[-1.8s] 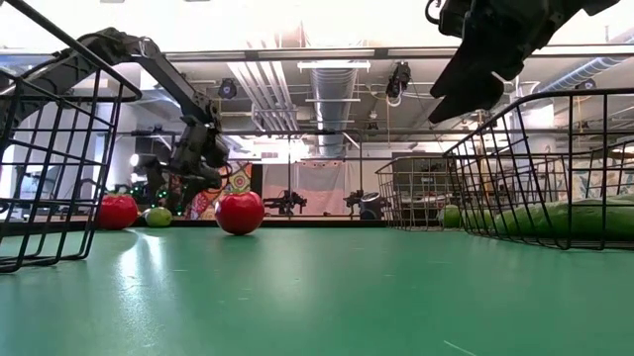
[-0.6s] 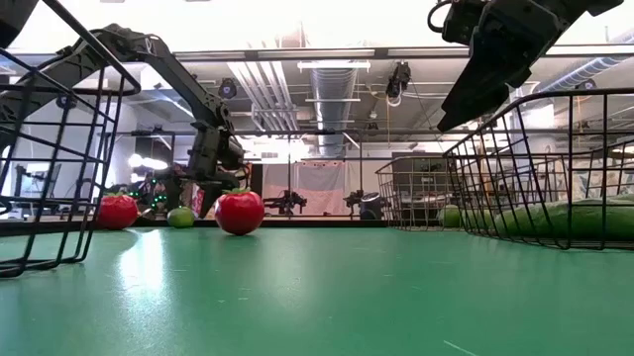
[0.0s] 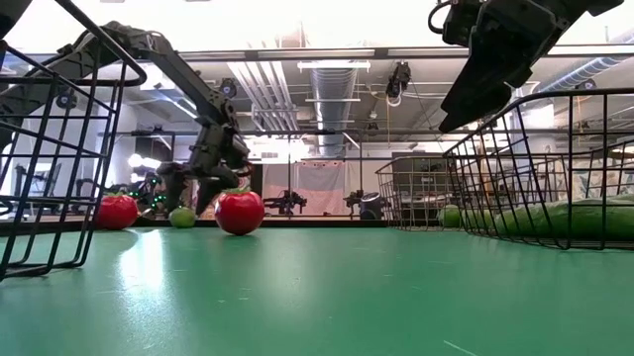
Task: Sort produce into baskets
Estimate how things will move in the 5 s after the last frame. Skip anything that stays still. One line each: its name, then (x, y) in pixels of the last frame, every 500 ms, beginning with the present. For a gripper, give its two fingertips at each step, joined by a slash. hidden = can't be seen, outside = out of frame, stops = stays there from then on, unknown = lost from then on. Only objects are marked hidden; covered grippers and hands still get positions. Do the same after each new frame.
small green apple: (182, 218) (182, 218) (198, 182) (308, 132) (354, 192) (358, 219) (364, 222) (366, 222) (367, 222) (363, 213) (374, 167)
robot's left gripper: (172, 211)/(196, 214) (172, 221)/(195, 225) (194, 185)/(207, 187) (310, 128)/(321, 125) (357, 202)/(372, 201) (351, 228)/(369, 230) (285, 106)/(298, 90) (260, 103)/(278, 69) (254, 130)/(270, 97) stops
robot's right gripper: (443, 109)/(441, 129) (444, 109)/(442, 130) (448, 113)/(446, 132) (465, 70)/(453, 110) outside/(505, 21) (471, 24)/(448, 61) (417, 140)/(409, 139) (378, 213)/(378, 204) (375, 243)/(360, 230) (370, 244)/(357, 234) (381, 162)/(375, 161)

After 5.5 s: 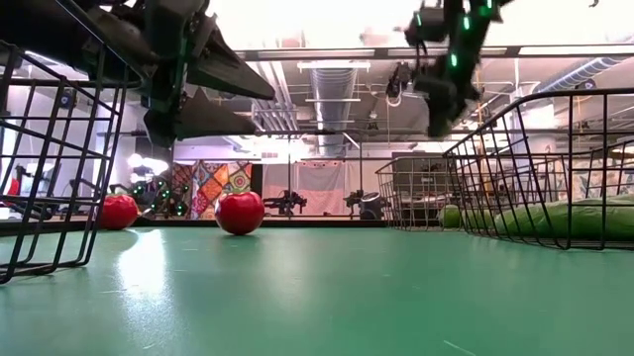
small green apple: (439, 128) (439, 165) (439, 202) (439, 217) stops
red tomato: (239, 213) (239, 213) (239, 213) (239, 213) (238, 213) (238, 213) (238, 213) (233, 112) hidden hidden hidden
robot's left gripper: (256, 128)/(272, 96) (261, 126)/(278, 98) (263, 128)/(277, 98) (261, 131)/(282, 112) (236, 175)/(268, 167) (227, 216)/(266, 209) (233, 235)/(269, 233) (238, 150)/(259, 132) outside outside outside
robot's right gripper: (429, 135)/(436, 134) (438, 205)/(452, 210) (430, 209)/(450, 216) (404, 117)/(420, 132) (419, 18)/(425, 46) (424, 17)/(428, 46) (423, 22)/(427, 48) (430, 31)/(434, 54) (433, 26)/(437, 52) outside/(429, 28) outside/(418, 8)

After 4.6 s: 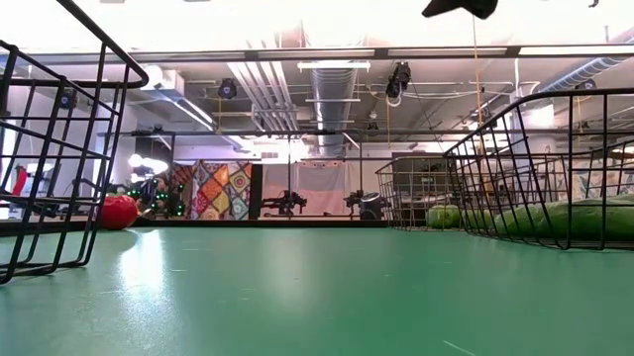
robot's left gripper: outside outside outside (26, 26)/outside (150, 103)/(166, 109) (105, 160)/(136, 177) (92, 204)/(140, 211) (93, 200)/(140, 199) (91, 200)/(137, 199) (91, 219)/(137, 219) (94, 230)/(138, 227)
robot's right gripper: outside/(425, 16) outside/(417, 9) outside/(418, 24) (454, 0)/(447, 36) outside/(536, 12) (632, 1)/(573, 64) outside/(575, 70) (632, 4)/(571, 65) outside/(569, 64) outside/(565, 59) outside/(567, 58)

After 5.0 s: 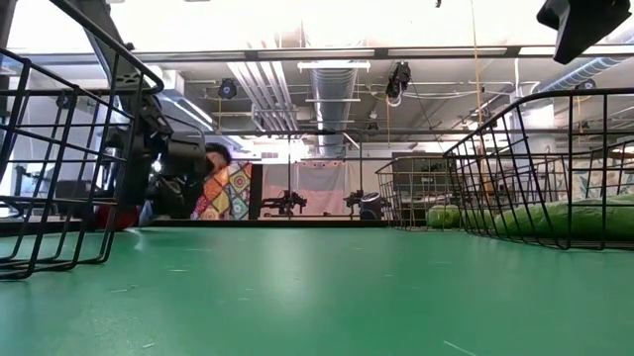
red tomato: (116, 212) (126, 202) (129, 10) (0, 12) hidden hidden hidden hidden hidden hidden hidden
robot's left gripper: (94, 230)/(138, 227) (116, 223)/(150, 220) (148, 48)/(146, 11) outside outside outside outside (195, 13)/outside (356, 26)/(377, 17) (369, 31)/(389, 17) (366, 58)/(385, 49)
robot's right gripper: outside/(567, 58) outside/(557, 21) outside outside outside outside outside outside outside outside outside

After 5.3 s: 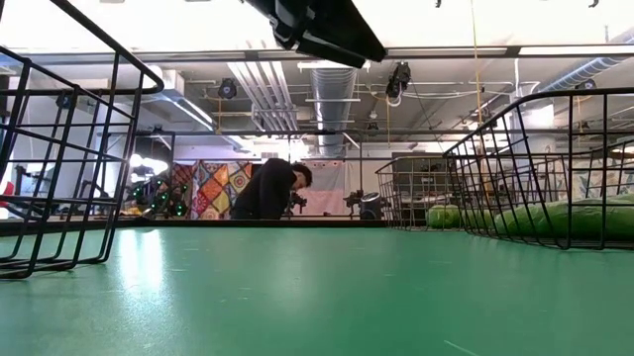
red tomato: hidden hidden hidden hidden (316, 132) (261, 201) (267, 214) (304, 211) (282, 211) (275, 211) (243, 214)
robot's left gripper: (364, 63)/(382, 57) (359, 71)/(377, 67) (349, 16)/outside outside (192, 48)/(184, 17) (183, 73)/(180, 54) (199, 109)/(207, 102) (250, 149)/(267, 144) (284, 176)/(302, 176) (284, 198)/(305, 203) (261, 238)/(279, 246)
robot's right gripper: outside outside outside outside (292, 134)/(302, 144) (251, 226)/(269, 225) (282, 181)/(295, 179) (352, 65)/(353, 77) outside/(388, 31) (405, 11)/(397, 37) (402, 11)/(398, 38)

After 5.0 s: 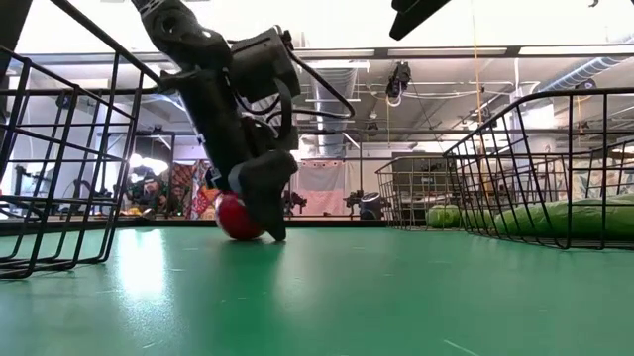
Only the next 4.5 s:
red tomato: (243, 214) (245, 214) (246, 214) (274, 168) hidden hidden hidden hidden hidden hidden
robot's left gripper: (261, 238)/(279, 246) (254, 247)/(275, 255) (238, 240)/(260, 248) (263, 221)/(283, 224) (204, 11)/outside outside outside outside outside (231, 84)/(240, 61)
robot's right gripper: (402, 11)/(398, 38) (405, 13)/(398, 39) (412, 26)/(402, 43) (421, 43)/(407, 54) (436, 61)/(410, 62) (441, 93)/(391, 80) (423, 113)/(380, 95) (419, 127)/(375, 105) (464, 136)/(419, 119) (458, 93)/(455, 92)

